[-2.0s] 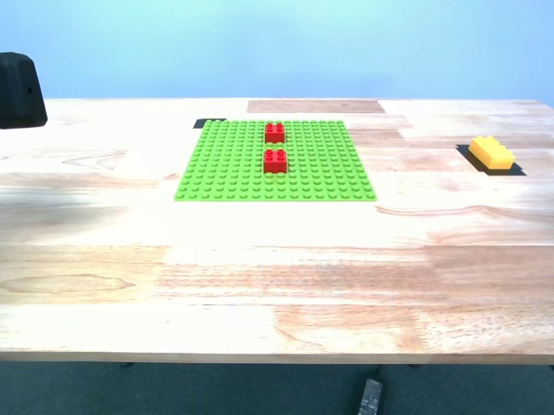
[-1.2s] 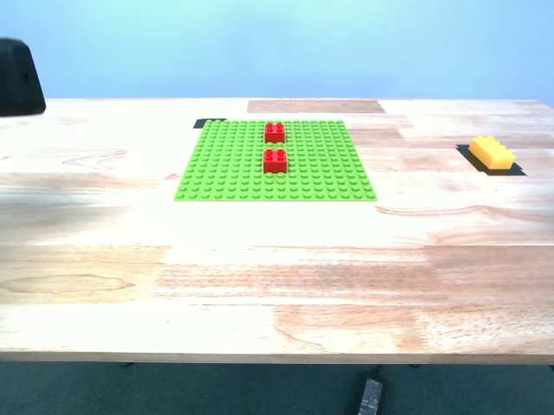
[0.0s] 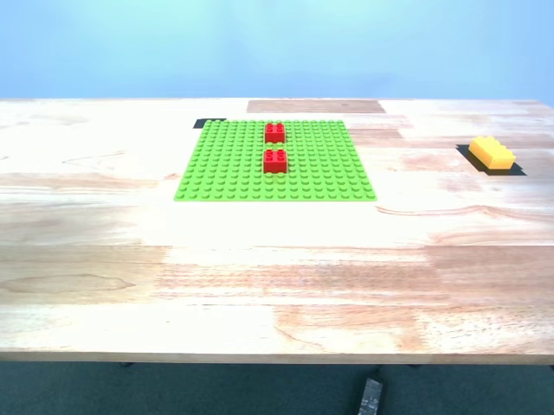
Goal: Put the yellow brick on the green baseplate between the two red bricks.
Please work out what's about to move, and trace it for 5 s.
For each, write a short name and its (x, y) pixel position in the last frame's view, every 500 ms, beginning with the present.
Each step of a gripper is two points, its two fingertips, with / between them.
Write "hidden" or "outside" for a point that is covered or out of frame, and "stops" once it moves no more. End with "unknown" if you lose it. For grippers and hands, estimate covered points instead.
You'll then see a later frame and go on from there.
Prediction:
yellow brick: (492, 153) (492, 153) (492, 153) (492, 153) (492, 152) (493, 150) (449, 80) (365, 38) (301, 76) (281, 121) (282, 144)
black robot gripper: outside (532, 54)/(552, 54) (499, 104)/(536, 105) (475, 137)/(508, 137) (473, 149)/(503, 147) (478, 152)/(504, 146) (435, 84)/(459, 76) (356, 47)/(373, 35) (297, 88)/(305, 74) (278, 133)/(281, 119) (280, 155)/(283, 141)

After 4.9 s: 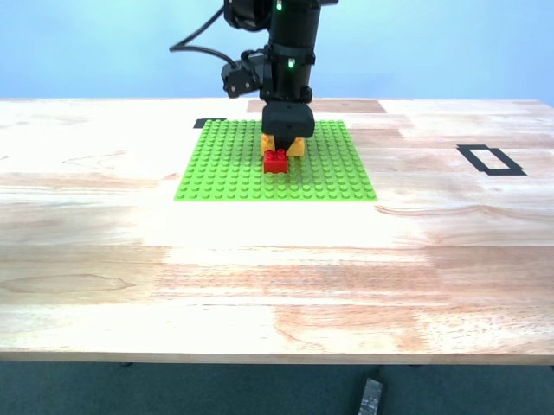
black robot gripper: (280, 155)/(283, 141) (280, 155)/(281, 141) (274, 156)/(276, 142) (274, 155)/(276, 140) (272, 146)/(275, 131) (276, 135)/(280, 123) (278, 130)/(280, 125) (275, 138)/(276, 135) (274, 141)/(275, 138) (280, 87)/(281, 84) outside

